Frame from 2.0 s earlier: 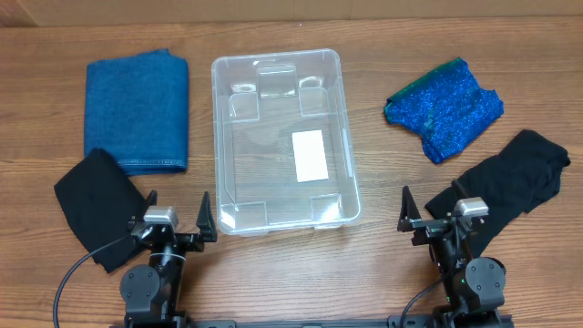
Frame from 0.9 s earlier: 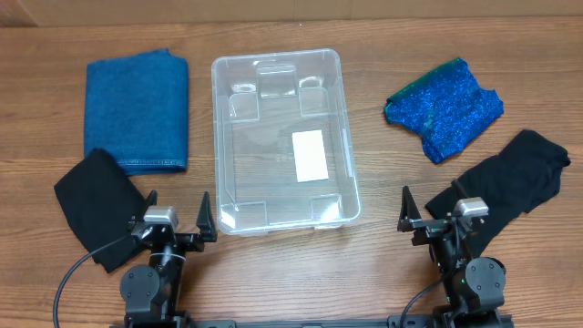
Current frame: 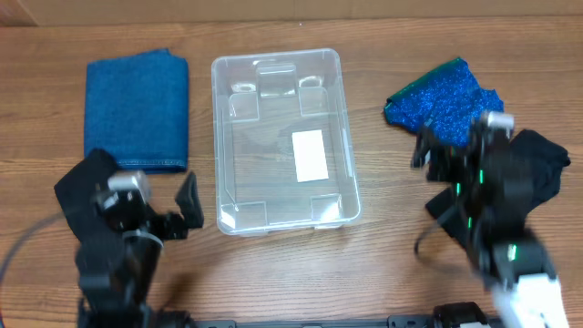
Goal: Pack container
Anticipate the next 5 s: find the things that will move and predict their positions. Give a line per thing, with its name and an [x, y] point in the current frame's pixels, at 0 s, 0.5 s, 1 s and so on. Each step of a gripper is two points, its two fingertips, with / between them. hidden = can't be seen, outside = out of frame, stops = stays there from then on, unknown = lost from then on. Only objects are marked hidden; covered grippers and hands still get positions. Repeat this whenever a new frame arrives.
blue sequin cloth: [445, 109] [445, 109] [445, 109] [433, 96] [420, 65] [324, 106] [270, 132] [278, 133] stops
robot's left gripper: [139, 179]/[192, 175] [132, 147]/[186, 138] stops
robot's right gripper: [420, 126]/[470, 134] [475, 78]/[513, 101] [456, 118]/[482, 145] [448, 122]/[449, 123] [405, 38]/[407, 38] [275, 107]/[276, 106] [288, 113]/[321, 89] [480, 39]/[537, 63] [581, 126]/outside [492, 195]/[516, 233] [481, 195]/[501, 229]

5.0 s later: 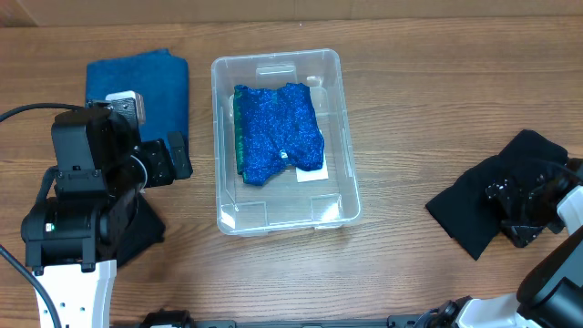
folded black cloth: [475, 207] [473, 204] [471, 202] [457, 193] [387, 122] [317, 167] [296, 185] [287, 188] stops
robot's right gripper: [481, 195]/[501, 229] [480, 207]/[482, 210] [480, 207]/[482, 209] [471, 188]/[472, 190] [395, 101]/[398, 102] [297, 183]/[299, 182] [299, 200]/[299, 197] [292, 207]/[289, 180] [296, 124]/[331, 91] [548, 99]/outside [542, 147]/[571, 182]

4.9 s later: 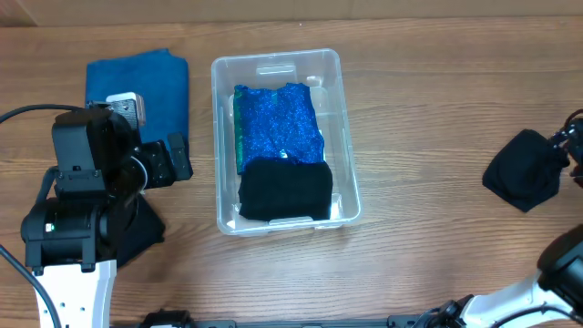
small black cloth: [527, 170] [527, 170] [527, 170] [522, 169] [510, 160] [467, 82] [325, 147] [287, 183] [285, 191] stops
robot's left gripper: [131, 151]/[186, 142] [131, 152]/[186, 143] [131, 152]/[186, 143] [131, 152]/[186, 143] [131, 152]/[186, 143] [132, 153]/[186, 144] [132, 155]/[186, 146] [132, 155]/[186, 146] [132, 156]/[186, 147] [123, 164]/[178, 153] [49, 232]/[82, 189]
robot's right gripper: [548, 143]/[578, 179] [524, 162]/[551, 195] [522, 167]/[545, 196] [527, 176]/[530, 181] [516, 163]/[518, 166] [480, 75]/[483, 76] [321, 146]/[322, 141] [294, 191]/[293, 187] [282, 162]/[295, 120] [411, 72]/[470, 61] [492, 71]/[544, 93]

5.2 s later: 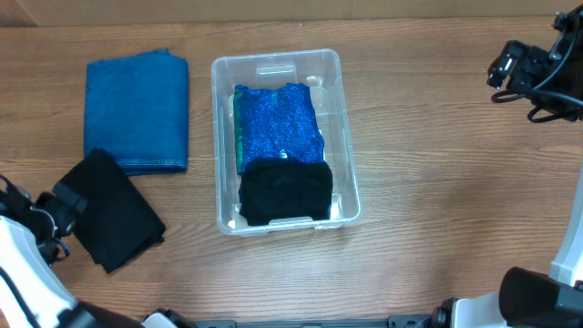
long folded black cloth: [109, 210] [109, 210] [116, 208] [169, 163] [258, 84] [294, 107] [297, 110] [296, 112] stops
robot's left gripper: [59, 250]/[86, 206] [70, 253]/[93, 213] [106, 220]/[107, 218] [113, 151]/[114, 150] [257, 86]/[260, 86] [291, 108]/[300, 105] [232, 63]/[247, 58] [295, 75]/[295, 75] [289, 105]/[289, 105] [195, 57]/[250, 63] [41, 128]/[81, 103]

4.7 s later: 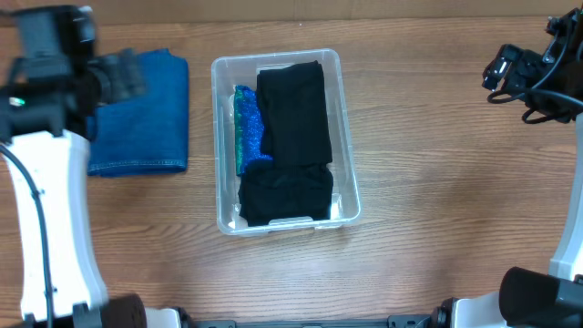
folded blue denim: [137, 113] [137, 113] [138, 113] [153, 115] [162, 83] [243, 81] [292, 104] [285, 133] [281, 139] stops
robot's left gripper: [70, 91]/[125, 73] [53, 138]/[85, 116] [87, 127]/[112, 112] [133, 119]/[135, 118] [115, 68]/[116, 68] [239, 67]/[241, 66] [295, 92]/[297, 92] [239, 120]/[273, 116] [251, 74]/[251, 74] [278, 106]/[278, 106] [225, 76]/[273, 78]
robot's right gripper: [485, 74]/[535, 95] [485, 77]/[534, 98] [484, 79]/[534, 101] [483, 81]/[533, 103] [482, 85]/[532, 106] [482, 86]/[532, 107] [481, 88]/[532, 108] [481, 88]/[532, 108] [481, 88]/[532, 108] [481, 88]/[531, 109] [464, 78]/[516, 93]

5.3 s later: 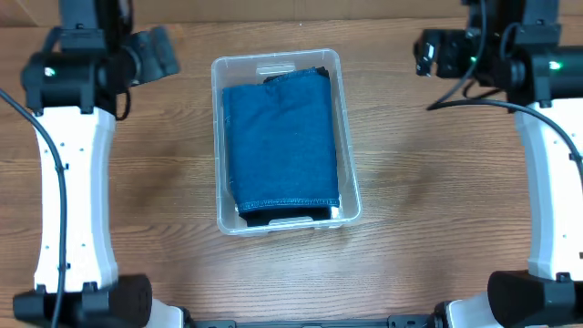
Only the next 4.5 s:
robot's left gripper: [111, 72]/[164, 54] [95, 104]/[151, 85] [103, 212]/[161, 196] [113, 244]/[170, 228] [113, 245]/[170, 228] [113, 245]/[170, 228] [113, 245]/[170, 228] [113, 245]/[170, 228] [113, 218]/[168, 204] [126, 195]/[177, 185]
robot's right gripper: [414, 46]/[466, 47] [429, 52]/[482, 57] [436, 167]/[490, 171] [430, 208]/[482, 213] [433, 200]/[485, 201] [415, 185]/[464, 181] stops

